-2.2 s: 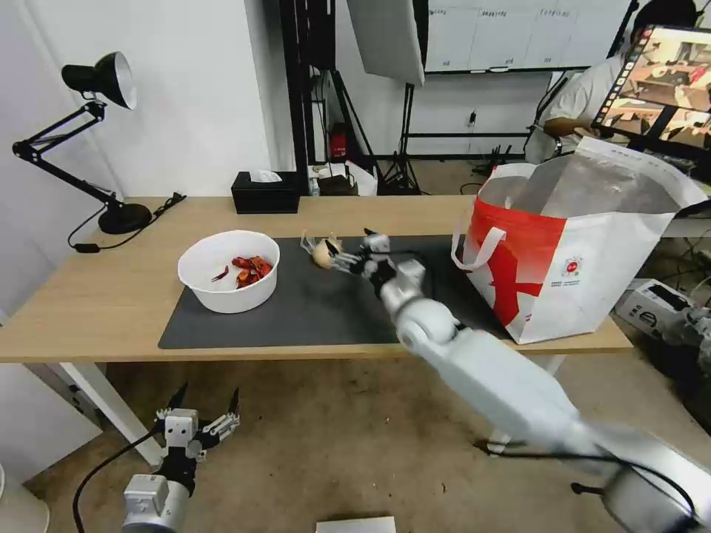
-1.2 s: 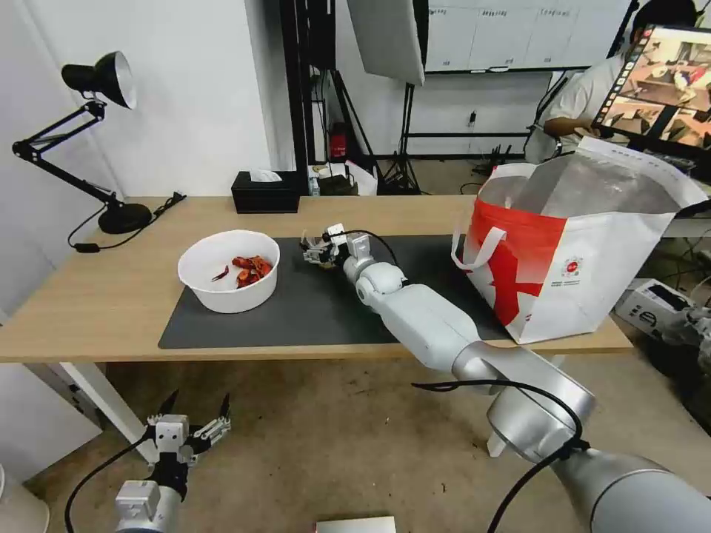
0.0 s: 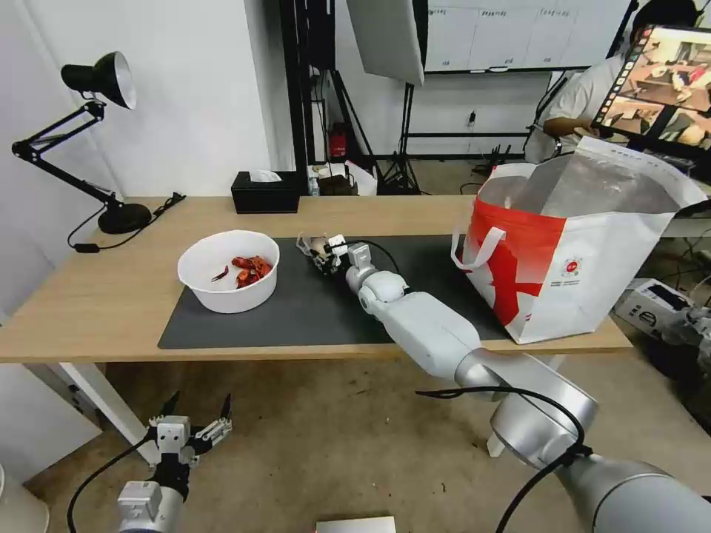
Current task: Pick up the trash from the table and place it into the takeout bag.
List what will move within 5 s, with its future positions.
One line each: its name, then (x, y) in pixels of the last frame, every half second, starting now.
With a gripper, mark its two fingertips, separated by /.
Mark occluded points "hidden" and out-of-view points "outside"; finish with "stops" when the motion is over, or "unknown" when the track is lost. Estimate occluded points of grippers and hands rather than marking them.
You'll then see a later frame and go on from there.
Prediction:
beige food scrap in clear plastic wrap: (318, 250) (318, 249) (364, 191) (458, 133) (545, 142) (528, 183) hidden hidden hidden hidden hidden
robot's left gripper: (176, 394)/(229, 396) (176, 393)/(229, 394) (175, 391)/(228, 391) (181, 376)/(236, 379) (203, 362)/(258, 367) (201, 367)/(255, 372) (202, 368)/(257, 373) (203, 370)/(258, 375) (206, 376)/(259, 382) (210, 383)/(263, 389) (212, 386)/(265, 391)
robot's right gripper: (325, 246)/(314, 251) (326, 244)/(323, 246) (374, 188)/(371, 189) (475, 120)/(471, 121) (555, 136)/(551, 137) (570, 159)/(536, 161) (587, 170)/(529, 172) (530, 175)/(480, 185) (507, 304)/(460, 323) (497, 367)/(451, 376) (499, 365)/(452, 375)

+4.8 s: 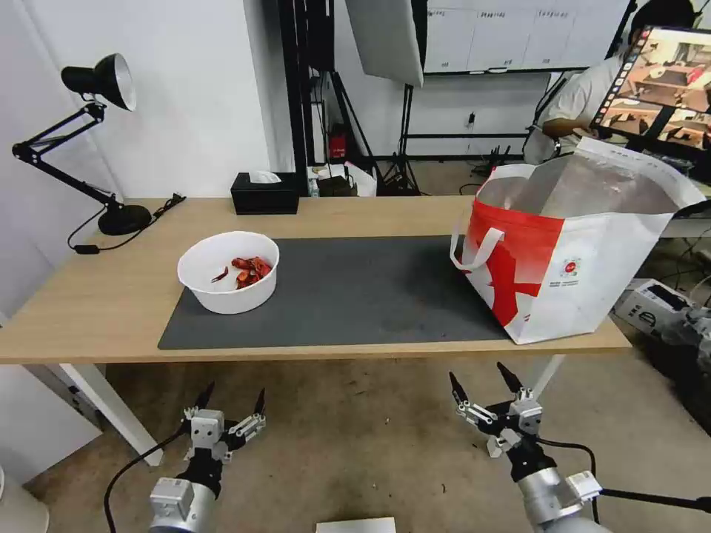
robot's left gripper: (212, 386)/(264, 391) (210, 386)/(263, 391) (210, 386)/(263, 391) (209, 378)/(262, 383) (170, 308)/(225, 312) (156, 251)/(205, 251) (153, 260)/(195, 251) (173, 274)/(213, 264) (181, 272)/(218, 262) (190, 272)/(205, 268) (201, 272)/(202, 272)

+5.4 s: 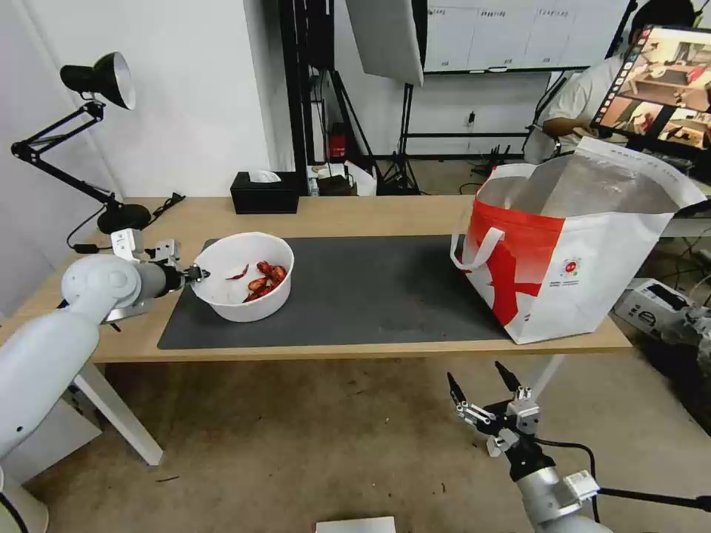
white bowl with red food scraps: (242, 277) (244, 264) (251, 247) (293, 214) (362, 158) (436, 114) (536, 115) (547, 130) (555, 147) (567, 180) (555, 204)
robot's left gripper: (208, 272)/(208, 272) (209, 246)/(209, 246) (211, 230)/(211, 230) (254, 206)/(254, 206) (325, 172)/(325, 172) (405, 82)/(405, 82) (488, 102)/(488, 102) (486, 113)/(487, 113) (510, 114)/(510, 114) (522, 150)/(522, 150) (529, 170)/(529, 170)

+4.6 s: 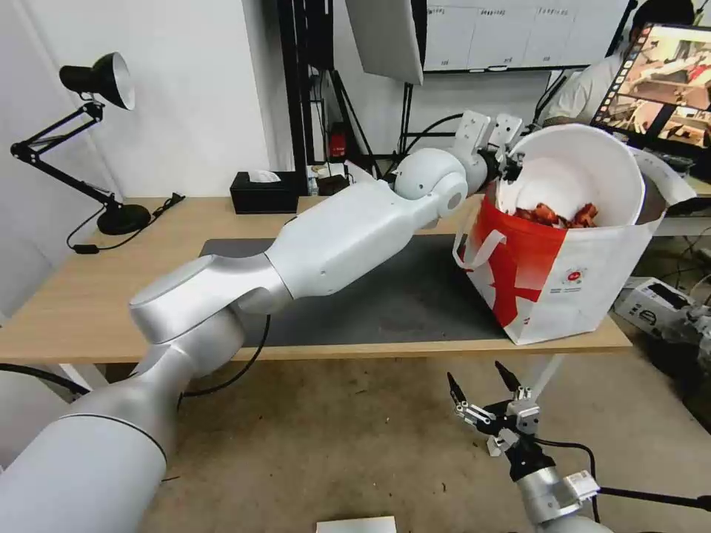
white bowl with red food scraps: (569, 188) (552, 208) (535, 229) (525, 241) stops
robot's left gripper: (523, 157)/(523, 157) (528, 172)/(529, 172) (515, 178)/(534, 186) (495, 167)/(541, 184) (457, 150)/(503, 165) (385, 129)/(433, 142) (269, 177)/(319, 187) (178, 251)/(233, 252) (142, 335)/(200, 329) (163, 369)/(218, 366) (164, 368)/(219, 365)

